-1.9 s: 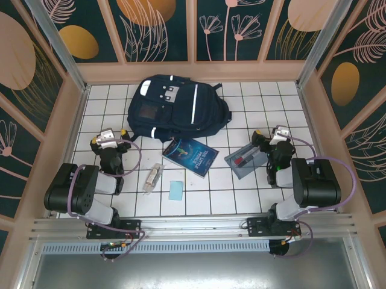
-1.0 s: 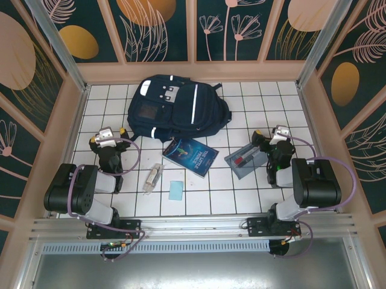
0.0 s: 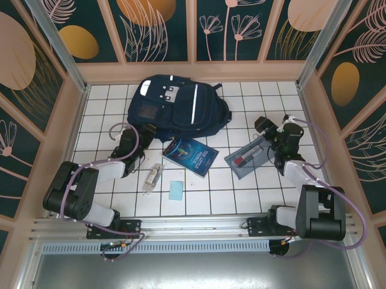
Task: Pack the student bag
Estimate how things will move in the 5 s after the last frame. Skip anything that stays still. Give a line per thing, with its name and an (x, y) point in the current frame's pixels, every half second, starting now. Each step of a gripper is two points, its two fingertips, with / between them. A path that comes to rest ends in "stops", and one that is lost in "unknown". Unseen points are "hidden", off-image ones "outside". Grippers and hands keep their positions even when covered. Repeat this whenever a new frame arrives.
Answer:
navy blue backpack: (179, 108) (180, 107) (182, 106) (184, 105) (187, 104) (190, 105) (190, 104) (191, 104) (194, 104) stops
robot's left gripper: (143, 144)/(151, 129) (153, 136)/(157, 122) (158, 127)/(158, 127) (162, 121)/(162, 121) (164, 121)/(164, 121) (166, 122)/(166, 122) (166, 121)/(166, 121) (168, 118)/(168, 118) (168, 119)/(168, 119) (171, 115)/(171, 115) (167, 110)/(167, 109)
robot's right gripper: (259, 119)/(271, 128) (232, 123)/(244, 128) (212, 131)/(223, 132) (193, 140)/(204, 139) (185, 136)/(193, 136) (179, 132)/(188, 134) (177, 134)/(187, 137) (182, 129)/(189, 131) (187, 132)/(188, 132) (200, 134)/(200, 134) (217, 136)/(217, 136)

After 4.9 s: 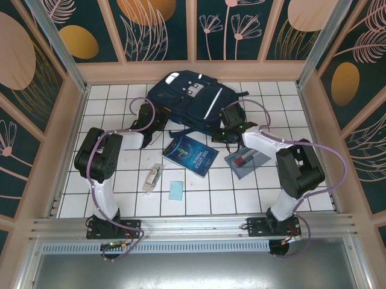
navy blue backpack: (196, 103) (188, 104) (185, 105) (181, 106) (188, 108) (203, 110) (218, 113) (213, 108) (207, 106) stops
robot's left gripper: (167, 111)/(167, 111) (158, 113)/(165, 98) (157, 131)/(164, 115) (177, 132)/(178, 128) (176, 135)/(176, 134) (179, 133)/(180, 132) (191, 121)/(191, 120) (159, 117)/(169, 106) (172, 132)/(176, 119) (179, 126)/(180, 125) (177, 125)/(177, 123)
robot's right gripper: (216, 136)/(216, 136) (201, 136)/(202, 136) (185, 135)/(185, 135) (181, 140)/(181, 141) (211, 142)/(212, 142) (230, 133)/(230, 133) (225, 150)/(226, 150) (193, 137)/(193, 137) (180, 130)/(181, 130) (194, 144)/(194, 144) (231, 137)/(231, 137)

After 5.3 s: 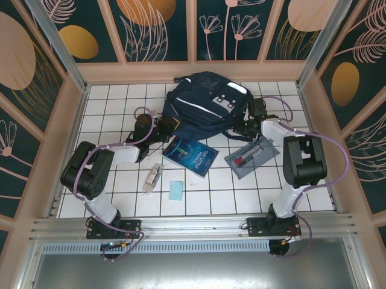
blue Little Prince book: (191, 156) (191, 156) (191, 156) (191, 156) (190, 156) (190, 155) (187, 155) (184, 151) (182, 143) (180, 135) (183, 135)
small clear stationery case: (153, 178) (153, 178) (153, 178) (153, 178) (153, 178) (153, 178) (153, 178) (151, 182) (149, 188) (146, 195) (145, 195)
robot's left gripper: (177, 124)/(177, 122) (178, 119)/(179, 118) (189, 129)/(194, 115) (159, 127)/(175, 119) (160, 142)/(173, 137) (164, 150)/(170, 147) (164, 151)/(172, 147) (154, 143)/(168, 136) (149, 138)/(164, 130) (152, 120)/(168, 120) (165, 125)/(178, 127)
robot's right gripper: (238, 129)/(238, 129) (238, 124)/(245, 128) (236, 134)/(247, 141) (213, 160)/(222, 166) (206, 162)/(214, 167) (203, 159)/(209, 163) (208, 160)/(208, 160) (201, 157)/(201, 157) (187, 141)/(187, 141) (193, 123)/(193, 123) (199, 118)/(199, 118)

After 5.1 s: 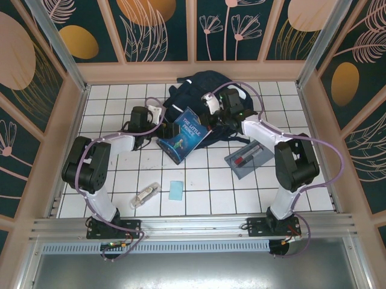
blue Little Prince book: (184, 135) (186, 137) (189, 141) (194, 144) (193, 125) (191, 111) (187, 103) (208, 100) (230, 98) (251, 100) (262, 107)
robot's left gripper: (166, 126)/(179, 128) (173, 131)/(180, 130) (177, 135)/(181, 134) (183, 136)/(185, 136) (183, 127)/(183, 127) (173, 102)/(173, 102) (173, 103)/(173, 103) (174, 107)/(174, 107) (172, 114)/(178, 104) (175, 99)/(186, 95) (177, 110)/(187, 108)
robot's right gripper: (200, 119)/(200, 119) (200, 117)/(200, 117) (200, 119)/(200, 119) (200, 119)/(200, 119) (200, 115)/(211, 112) (205, 116)/(220, 123) (190, 118)/(197, 127) (194, 113)/(196, 119) (214, 113)/(215, 114) (258, 115)/(259, 116) (262, 121)/(264, 122)

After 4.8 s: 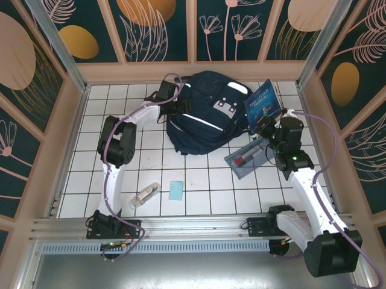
navy blue backpack: (209, 112) (207, 113) (208, 113) (196, 126) (191, 121) (194, 118) (194, 116) (193, 113) stops
blue Little Prince book: (262, 107) (262, 109) (258, 111) (248, 123) (235, 105) (254, 95) (240, 106) (226, 117) (211, 123) (201, 111) hidden
robot's left gripper: (177, 110)/(187, 108) (174, 111)/(186, 111) (180, 116)/(180, 116) (169, 134)/(169, 134) (172, 126)/(173, 126) (174, 113)/(174, 113) (174, 104)/(174, 104) (175, 103)/(175, 102) (177, 102)/(177, 102) (176, 99)/(176, 99) (174, 105)/(174, 105)
robot's right gripper: (263, 119)/(264, 120) (262, 121)/(263, 122) (258, 122)/(259, 123) (249, 133)/(251, 134) (237, 113)/(238, 114) (254, 108)/(256, 108) (250, 138)/(251, 139) (237, 133)/(237, 134) (218, 131)/(218, 132) (198, 116)/(198, 117) (192, 102)/(193, 114)

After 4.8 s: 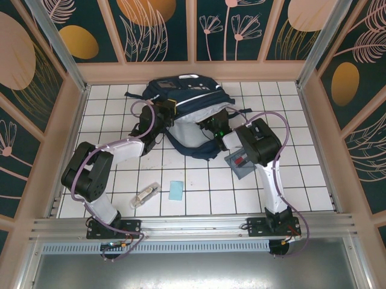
navy blue backpack: (191, 114) (191, 114) (190, 114) (190, 115) (189, 114) (182, 114) (175, 113) (173, 113) (173, 112) (170, 110) (166, 109)
robot's left gripper: (175, 103)/(175, 102) (174, 105)/(174, 104) (171, 104)/(171, 104) (171, 108)/(171, 107) (159, 114)/(164, 103) (152, 114)/(163, 107) (148, 99)/(162, 95) (160, 103)/(173, 101) (189, 118)/(202, 123) (188, 124)/(200, 132) (185, 128)/(185, 128)
robot's right gripper: (192, 106)/(192, 109) (198, 107)/(199, 124) (202, 119)/(210, 135) (209, 130)/(214, 132) (227, 117)/(230, 118) (222, 126)/(230, 129) (190, 134)/(196, 137) (210, 113)/(221, 118) (237, 118)/(246, 124) stops

